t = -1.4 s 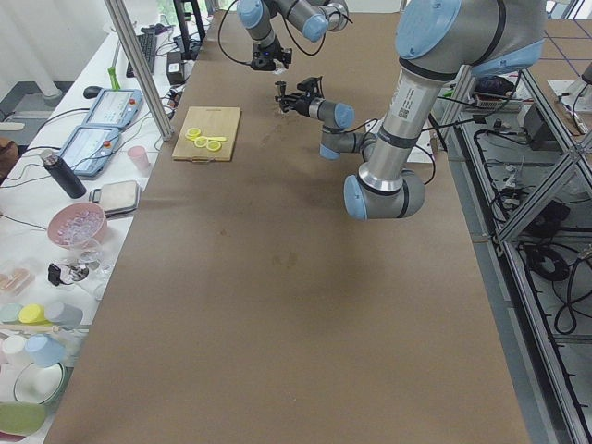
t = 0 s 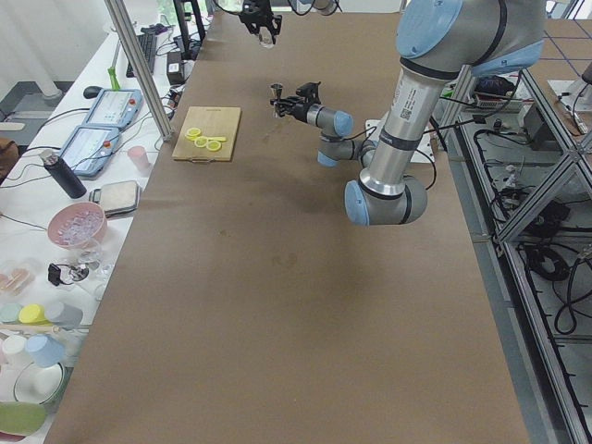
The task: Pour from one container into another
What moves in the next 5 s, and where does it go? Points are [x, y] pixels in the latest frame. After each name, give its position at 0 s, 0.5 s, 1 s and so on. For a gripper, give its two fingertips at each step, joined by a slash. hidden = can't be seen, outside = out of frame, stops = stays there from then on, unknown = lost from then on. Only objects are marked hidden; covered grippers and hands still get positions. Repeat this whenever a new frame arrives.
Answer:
steel jigger: [278, 101] [275, 106] [273, 112] [270, 114] [267, 114] [260, 119] [249, 132] [238, 145] [236, 148] [234, 152] [233, 157]
small clear glass: [266, 40] [262, 38] [258, 37] [253, 37] [249, 37] [248, 39] [250, 43] [253, 47] [259, 53] [265, 59] [271, 63]
robot's left gripper: [272, 102]/[275, 100] [264, 106]/[267, 104] [265, 113]/[269, 112] [264, 114]/[267, 112] [260, 115]/[264, 113] [255, 121]/[258, 119] [241, 137]/[243, 134] [233, 148]/[234, 144] [229, 152]/[231, 148] [229, 156]/[229, 152] [228, 161]/[228, 157]
robot's right gripper: [275, 46]/[264, 46] [270, 44]/[258, 44] [266, 45]/[255, 45] [264, 42]/[253, 43] [260, 42]/[250, 43] [253, 47]/[243, 47] [253, 51]/[244, 51] [259, 55]/[250, 55] [264, 62]/[255, 62] [271, 69]/[262, 68] [275, 70]/[267, 70]

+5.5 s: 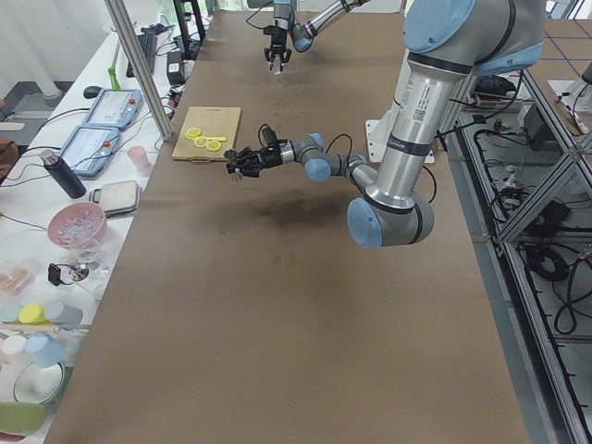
steel jigger: [233, 165] [234, 173] [235, 182] [236, 190] [237, 194] [238, 196] stops
robot's left gripper: [228, 171]/[227, 167] [228, 181]/[227, 177] [229, 190]/[227, 186] [230, 197]/[229, 193] [232, 202]/[230, 198] [232, 203]/[231, 199] [233, 202]/[231, 198] [234, 202]/[232, 199] [235, 203]/[233, 197] [240, 206]/[234, 190] [241, 202]/[234, 185]
robot's right gripper: [281, 74]/[273, 73] [284, 79]/[276, 78] [282, 82]/[273, 80] [285, 81]/[269, 78] [284, 81]/[268, 78] [282, 79]/[266, 76] [279, 71]/[263, 69] [272, 59]/[256, 59] [259, 44]/[243, 44] [248, 30]/[235, 29] [243, 25]/[236, 23]

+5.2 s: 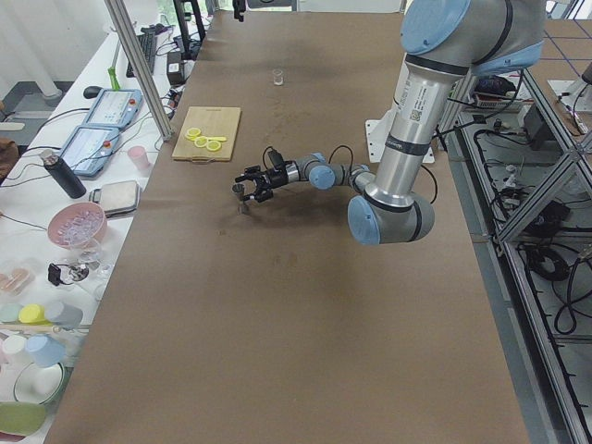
robot's left gripper: [242, 199]/[236, 182] [253, 199]/[247, 182] [258, 191]/[252, 174] [260, 168]/[256, 153] [254, 151]/[255, 142] [224, 156]/[235, 147] [188, 198]/[208, 186] [187, 261]/[204, 239] [211, 293]/[221, 264] [249, 337]/[255, 303] [260, 345]/[263, 310]
robot's right gripper: [242, 25]/[238, 22] [246, 17]/[246, 11] [266, 10]/[268, 1] [291, 8]/outside stops

